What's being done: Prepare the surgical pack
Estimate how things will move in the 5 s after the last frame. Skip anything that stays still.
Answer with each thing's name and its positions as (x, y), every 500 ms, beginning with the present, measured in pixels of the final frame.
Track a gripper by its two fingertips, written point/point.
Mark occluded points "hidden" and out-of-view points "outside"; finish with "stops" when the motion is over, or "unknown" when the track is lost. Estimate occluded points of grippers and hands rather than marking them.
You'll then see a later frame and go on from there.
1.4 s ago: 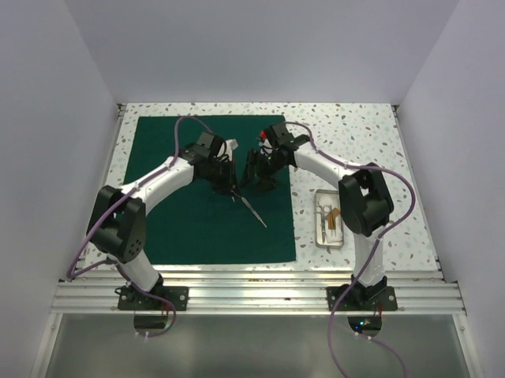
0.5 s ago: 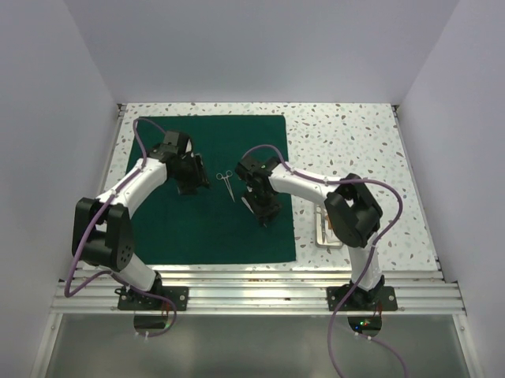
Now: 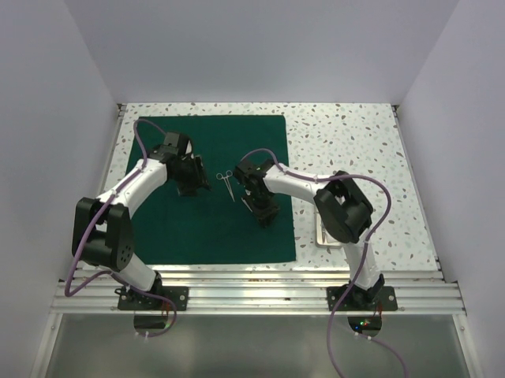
steel tweezers: (253, 211) (280, 216) (306, 221) (327, 224) (326, 224) (326, 224) (325, 223) stops
ring-handled steel forceps: (227, 184) (227, 184) (227, 184) (227, 184) (227, 184) (227, 185) (231, 189) (239, 194) (246, 198) (277, 202) (319, 213)
robot's left gripper: (198, 194)/(210, 189) (198, 194)/(210, 189) (201, 195)/(213, 190) (212, 188)/(226, 182) (221, 186)/(231, 182) (225, 186)/(231, 184) (232, 186)/(232, 186) (246, 188)/(246, 188) (248, 192)/(248, 192) (247, 194)/(255, 194) (234, 187)/(248, 188)
robot's right gripper: (264, 226)/(268, 223) (263, 219)/(263, 219) (296, 207)/(296, 207) (327, 232)/(329, 232) (318, 223)/(333, 223) (316, 221)/(331, 221) (305, 204)/(319, 205) (253, 184)/(268, 192) (247, 185)/(260, 192) (257, 193)/(257, 193) (331, 207)/(332, 207)

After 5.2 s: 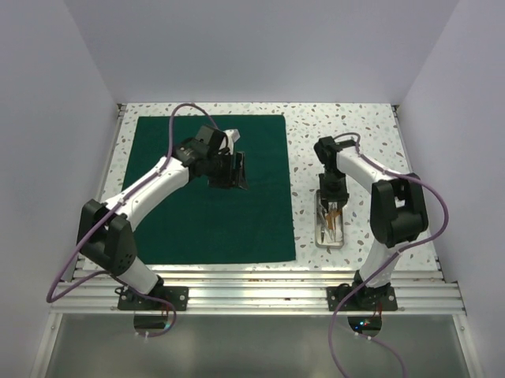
green surgical cloth: (206, 191) (206, 191) (206, 191) (206, 191) (206, 191) (206, 191) (206, 191) (208, 191) (211, 190) (233, 191) (243, 191)
metal instrument tray: (329, 219) (327, 218) (326, 217) (314, 212) (255, 192) (214, 188) (209, 193) (211, 192) (214, 192) (230, 192) (237, 193)
steel tweezers: (324, 220) (322, 219) (320, 218) (308, 214) (249, 195) (209, 191) (205, 195) (207, 194) (209, 193) (225, 192) (232, 193)
ring-handled steel forceps: (331, 217) (329, 216) (326, 216) (314, 212) (256, 192) (216, 189) (211, 194) (212, 194) (214, 194) (229, 195) (235, 196)
robot's left gripper: (230, 187)/(247, 187) (225, 183)/(242, 184) (224, 185)/(240, 186) (199, 182)/(220, 178) (170, 181)/(199, 171) (169, 193)/(197, 185) (168, 196)/(196, 187) (159, 199)/(181, 185) (171, 202)/(182, 195) (197, 182)/(207, 178) (181, 170)/(200, 163)
robot's right gripper: (329, 211)/(337, 210) (342, 209)/(348, 209) (339, 213)/(340, 213) (337, 205)/(337, 205) (284, 190)/(284, 190) (230, 193)/(230, 193) (219, 193)/(231, 200) (259, 151)/(263, 152) (267, 163)/(267, 163) (309, 192)/(309, 192) (310, 200)/(321, 203)

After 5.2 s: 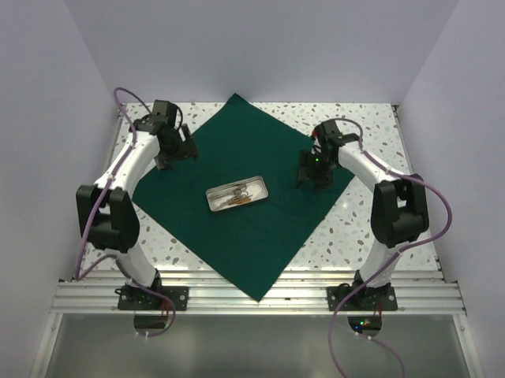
robot's left gripper: (174, 168)/(195, 159) (179, 198)/(190, 193) (193, 202)/(199, 200) (186, 188)/(192, 185) (185, 190)/(191, 187) (184, 193)/(190, 190) (180, 193)/(194, 187) (183, 200)/(196, 194) (182, 203)/(196, 195) (184, 204)/(199, 197) (178, 186)/(193, 179)
robot's right gripper: (296, 188)/(312, 190) (265, 189)/(279, 188) (266, 192)/(269, 192) (270, 193)/(270, 193) (270, 192)/(271, 192) (271, 191)/(272, 191) (271, 194)/(292, 190) (275, 280)/(293, 279) (247, 301)/(261, 300) (257, 296)/(263, 296) (249, 240)/(249, 240)

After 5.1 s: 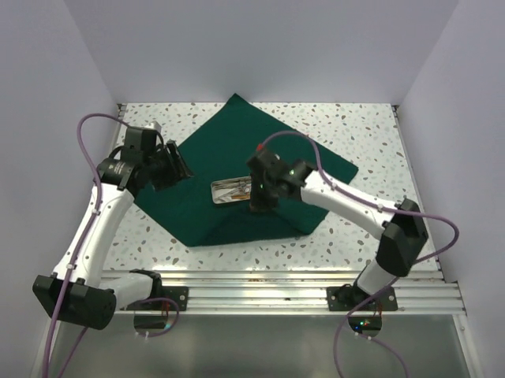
green surgical cloth: (242, 180) (241, 172) (241, 165) stops
robot's left gripper: (176, 182)/(192, 174) (178, 181)/(194, 174) (181, 179)/(197, 172) (181, 178)/(196, 171) (176, 178)/(191, 171) (171, 199)/(178, 196) (173, 214)/(179, 211) (165, 209)/(172, 205) (160, 219)/(167, 215) (133, 198)/(155, 183) (123, 203)/(138, 191)
robot's right gripper: (250, 211)/(250, 211) (235, 145)/(235, 145) (239, 136)/(239, 136) (240, 142)/(240, 142) (240, 145)/(254, 147) (311, 156)/(311, 156) (306, 192)/(306, 192) (308, 185)/(308, 185) (323, 192)/(323, 192) (325, 191)/(325, 191) (307, 182)/(307, 182)

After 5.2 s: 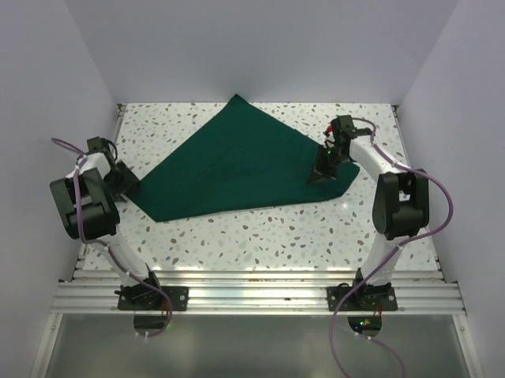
green surgical cloth: (241, 166) (242, 166) (247, 164) (254, 162) (260, 161) (266, 160) stops
robot's left gripper: (126, 200)/(139, 190) (133, 189)/(133, 189) (151, 167)/(151, 167) (217, 144)/(217, 144) (267, 157)/(267, 157) (275, 160)/(275, 160) (277, 165)/(277, 165) (279, 162)/(279, 162) (280, 166)/(280, 166) (273, 160)/(283, 155) (220, 116)/(220, 115)
robot's right gripper: (308, 182)/(308, 182) (308, 182)/(308, 182) (308, 195)/(308, 195) (308, 195)/(308, 195) (307, 195)/(307, 195) (307, 195)/(307, 195) (307, 195)/(307, 195) (307, 195)/(307, 195) (307, 196)/(307, 196) (307, 195)/(307, 195) (297, 175)/(297, 175)

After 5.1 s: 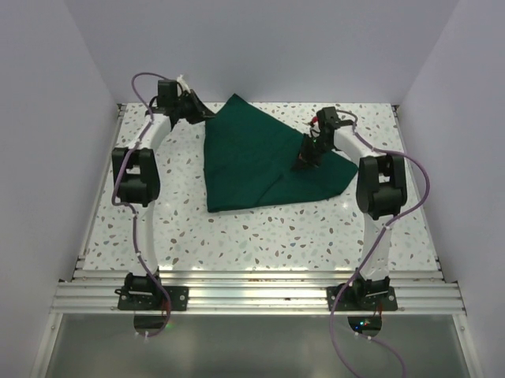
green surgical cloth: (266, 160) (266, 160) (266, 160) (266, 160) (266, 160) (266, 160) (258, 159) (247, 159) (241, 158) stops
robot's left gripper: (216, 116)/(216, 116) (217, 127)/(217, 127) (211, 128)/(211, 127) (201, 111)/(206, 106) (217, 151)/(224, 149) (214, 152)/(221, 149) (207, 150)/(215, 148) (195, 166)/(203, 163) (190, 188)/(199, 185) (185, 185)/(194, 181) (182, 185)/(191, 181)
robot's right gripper: (291, 169)/(292, 170) (263, 164)/(263, 165) (267, 166)/(267, 166) (311, 144)/(319, 151) (347, 158)/(364, 167) (347, 164)/(357, 170) (341, 163)/(342, 163) (258, 122)/(258, 122) (220, 155)/(221, 155) (217, 158)/(217, 158) (207, 156)/(217, 158)

